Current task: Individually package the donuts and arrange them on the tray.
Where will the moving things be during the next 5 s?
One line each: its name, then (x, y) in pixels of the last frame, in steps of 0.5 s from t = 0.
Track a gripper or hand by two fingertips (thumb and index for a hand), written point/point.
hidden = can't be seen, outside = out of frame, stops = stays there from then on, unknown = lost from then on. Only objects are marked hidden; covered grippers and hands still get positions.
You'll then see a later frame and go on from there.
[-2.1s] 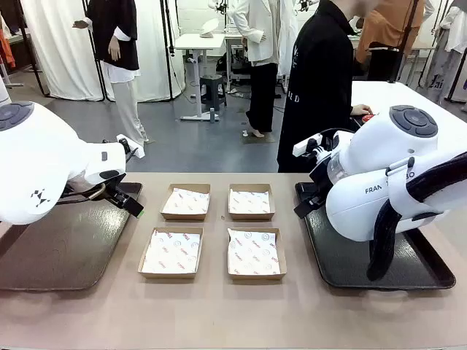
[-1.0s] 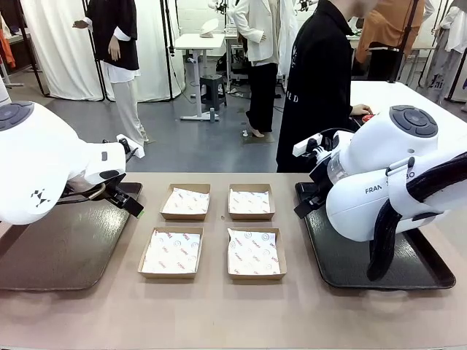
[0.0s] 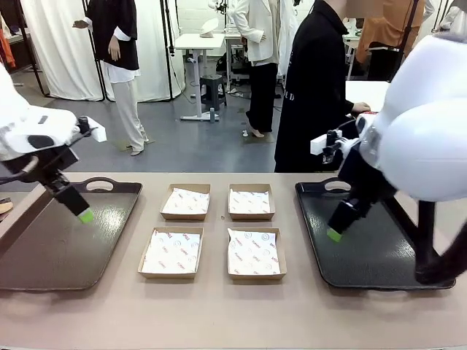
small black serving tray: (370, 124) (370, 122) (361, 125) (327, 128) (279, 128) (243, 131) (226, 138) (214, 146) (209, 156) (210, 154) (215, 152)
chocolate donut with sprinkles: hidden hidden hidden (322, 131) (269, 130) (227, 130) (207, 138) (193, 146) (187, 160) (189, 158) (194, 155)
dark donut with white drizzle: hidden hidden (379, 120) (344, 126) (295, 129) (256, 133) (241, 141) (232, 149) (228, 159) (229, 157) (233, 155)
yellow frosted donut: hidden (363, 120) (342, 120) (304, 120) (261, 118) (231, 119) (214, 124) (200, 129) (190, 140) (192, 138) (197, 136)
red frosted donut: (371, 115) (368, 112) (358, 114) (327, 117) (286, 118) (259, 121) (246, 126) (236, 132) (228, 140) (230, 139) (234, 137)
hand on the left: outside outside (336, 132)/(331, 137) (291, 128)/(286, 133) (243, 123)/(236, 127) (208, 121)/(200, 125) (187, 125)/(179, 129) (170, 131)/(161, 136) (158, 144)/(150, 149) (160, 142)/(152, 148) (165, 140)/(157, 145)
hand on the right: (366, 110)/(371, 109) (373, 106)/(378, 106) (375, 111)/(380, 111) (350, 118)/(356, 119) (310, 122)/(316, 124) (283, 128)/(290, 132) (273, 134)/(281, 139) (267, 140)/(276, 146) (260, 146)/(270, 151) (261, 145)/(271, 150) (265, 143)/(275, 148)
robot's left gripper: (93, 220)/(73, 199) (83, 221)/(64, 200) (77, 178)/(66, 184) (41, 140)/(49, 174) outside/(1, 179) outside outside stops
robot's right gripper: (355, 214)/(330, 234) (368, 217)/(342, 238) (378, 208)/(358, 201) (417, 192)/(424, 156) (457, 218)/outside (466, 225)/outside stops

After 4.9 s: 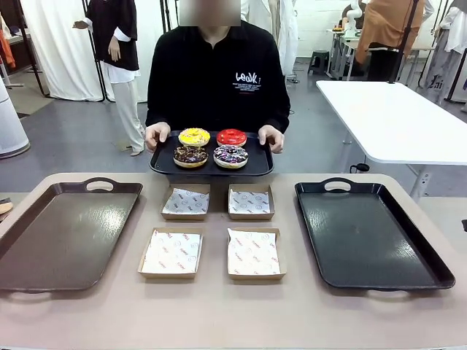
small black serving tray: (212, 153) (226, 147) (233, 142) (235, 140) stops
chocolate donut with sprinkles: (190, 156) (205, 149) (213, 143) (215, 142) stops
dark donut with white drizzle: (231, 156) (243, 150) (251, 144) (252, 141) stops
yellow frosted donut: (194, 137) (207, 132) (214, 127) (216, 127) stops
red frosted donut: (231, 138) (244, 133) (249, 129) stops
hand on the left: (162, 141)/(154, 147) (177, 136)/(169, 141) (184, 133)/(176, 137) (185, 134)/(179, 139) stops
hand on the right: (262, 144)/(272, 149) (274, 141)/(283, 145) (280, 141)/(289, 143) (281, 138)/(290, 141) stops
robot's left gripper: outside outside outside (15, 126)/(11, 163) (112, 168)/(82, 186) (148, 221)/(115, 222) (159, 233)/(126, 230) (160, 231)/(127, 229) (160, 232)/(127, 229) (161, 237)/(127, 234) (170, 252)/(133, 251)

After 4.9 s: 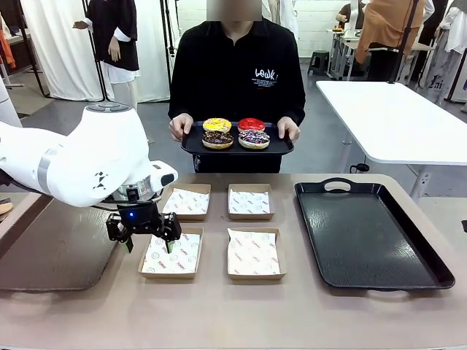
paper-lined cardboard box: (171, 253) (171, 253) (171, 253) (171, 253) (174, 253) (170, 238) (165, 196) (167, 182) (171, 178) stops
chocolate donut with sprinkles: (217, 140) (218, 140) (218, 140) (217, 140) (217, 139) (216, 138) (216, 136) (216, 137) (216, 138) (202, 129) (192, 145)
hand on the left: (187, 133)/(181, 139) (187, 133)/(181, 139) (187, 133)/(182, 139) (187, 133)/(182, 138) (187, 132)/(181, 138) (185, 130)/(180, 135) (188, 122)/(178, 133) (206, 127)/(196, 137) (228, 136)/(220, 143) (216, 124)/(198, 127) (204, 123)/(189, 129)
robot's left gripper: (170, 250)/(133, 250) (168, 253)/(131, 253) (154, 253)/(150, 253) (161, 250)/(148, 250) (155, 250)/(154, 250) (152, 239)/(152, 239) (140, 188)/(139, 188) (148, 173)/(148, 173) stops

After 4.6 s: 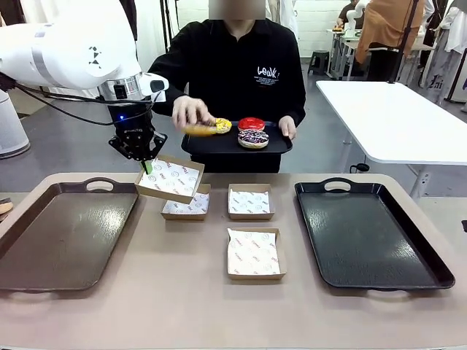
paper-lined cardboard box: (170, 179) (170, 180) (170, 180) (170, 181) (166, 180) (132, 180) (78, 196) (59, 210) (60, 214) (60, 214) (53, 216)
small black serving tray: (236, 138) (238, 139) (240, 140) (235, 141) (227, 142) (223, 142) (224, 140) (230, 139) stops
chocolate donut with sprinkles: (199, 128) (190, 150) (181, 172) (177, 181) (173, 180) (141, 183) (89, 198) (71, 212) (71, 217) (71, 217) (63, 219)
dark donut with white drizzle: (253, 139) (255, 140) (257, 141) (252, 142) (244, 143) (240, 143) (241, 141) (247, 139) stops
yellow frosted donut: (217, 125) (219, 127) (220, 128) (215, 129) (208, 131) (204, 131) (206, 128) (212, 126) stops
red frosted donut: (251, 125) (252, 126) (253, 127) (249, 129) (242, 131) (239, 131) (240, 128) (246, 126) stops
hand on the left: (214, 121)/(194, 124) (202, 123)/(187, 130) (190, 126)/(181, 137) (181, 132)/(180, 142) (175, 136)/(171, 143) (171, 137)/(166, 142) (172, 134)/(168, 139) (178, 132)/(175, 136) stops
hand on the right: (285, 135)/(291, 138) (287, 136)/(293, 139) (289, 138)/(295, 140) (285, 139)/(290, 141) (277, 140)/(283, 142) (274, 140)/(279, 143) (275, 138)/(281, 141) (280, 136)/(286, 139) stops
robot's left gripper: (149, 172)/(148, 172) (149, 172)/(148, 172) (149, 172)/(148, 172) (149, 172)/(148, 172) (148, 172)/(148, 172) (111, 167)/(111, 167) (54, 188)/(54, 188) (37, 202)/(37, 202) (39, 205)/(38, 205) (39, 205)/(38, 205) (32, 207)/(31, 207)
robot's right gripper: (466, 227)/outside (466, 227)/outside (466, 227)/outside (466, 227)/outside (464, 227)/outside (419, 200)/(401, 171) (362, 189)/(326, 171) (348, 208)/(309, 197) (347, 213)/(308, 201) (347, 213)/(308, 201) (332, 221)/(293, 211)

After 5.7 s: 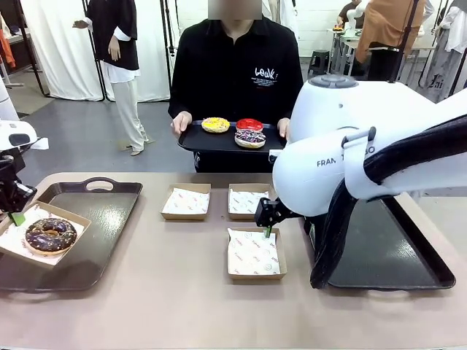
paper-lined cardboard box: (42, 233) (44, 233) (48, 231) (56, 234) (64, 239) (65, 242) (65, 245) (65, 247) stops
paper-lined cardboard box: (256, 254) (256, 254) (256, 254) (256, 254) (256, 254) (256, 254) (256, 254) (256, 254) (257, 254) (257, 248) (256, 233)
chocolate donut with sprinkles: (51, 236) (54, 236) (59, 233) (67, 235) (74, 240) (75, 243) (75, 246) (75, 248) stops
robot's left gripper: (19, 223)/(19, 223) (21, 224)/(21, 224) (25, 223)/(25, 223) (37, 228)/(36, 228) (41, 232)/(41, 232) (42, 237)/(42, 237) (43, 239)/(43, 239) (58, 236)/(25, 235) (60, 236)/(23, 234) (60, 235)/(22, 234) (60, 228)/(27, 233)
robot's right gripper: (305, 233)/(268, 235) (305, 240)/(268, 241) (305, 241)/(267, 241) (303, 251)/(266, 251) (301, 258)/(265, 258) (299, 258)/(264, 256) (297, 257)/(265, 256) (292, 259)/(269, 257) (281, 259)/(278, 259) (280, 259)/(279, 259) (281, 241)/(280, 241)

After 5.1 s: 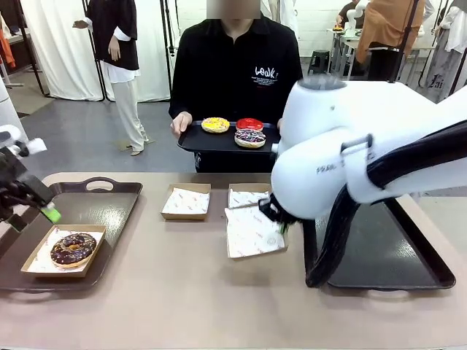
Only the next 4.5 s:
paper-lined cardboard box: (256, 230) (260, 175) (261, 168) stops
small black serving tray: (233, 137) (232, 137) (231, 137) (230, 138) (229, 139) (232, 140) (233, 141) (229, 142) (222, 143) (216, 143)
dark donut with white drizzle: (250, 138) (249, 137) (247, 138) (245, 137) (244, 135) (250, 154) (254, 166) stops
yellow frosted donut: (215, 125) (214, 125) (214, 125) (213, 125) (212, 126) (215, 127) (215, 128) (211, 130) (203, 131) (198, 131)
red frosted donut: (249, 125) (248, 125) (247, 125) hidden hidden hidden (248, 128) (244, 129) (238, 131) (233, 131)
hand on the left: (182, 131)/(179, 135) (182, 130)/(178, 135) (216, 115)/(212, 124) (241, 120)/(236, 129) (260, 131)/(255, 139) (267, 149)/(261, 159) (267, 157)/(261, 168) (220, 145)/(213, 156) (172, 138)/(166, 146) (168, 139)/(163, 144)
hand on the right: (281, 134)/(287, 139) outside outside outside outside outside outside outside outside (264, 139)/(271, 144)
robot's left gripper: (54, 220)/(25, 229) outside outside stops
robot's right gripper: (283, 228)/(283, 228) (291, 173)/(290, 173) (285, 168)/(284, 168) stops

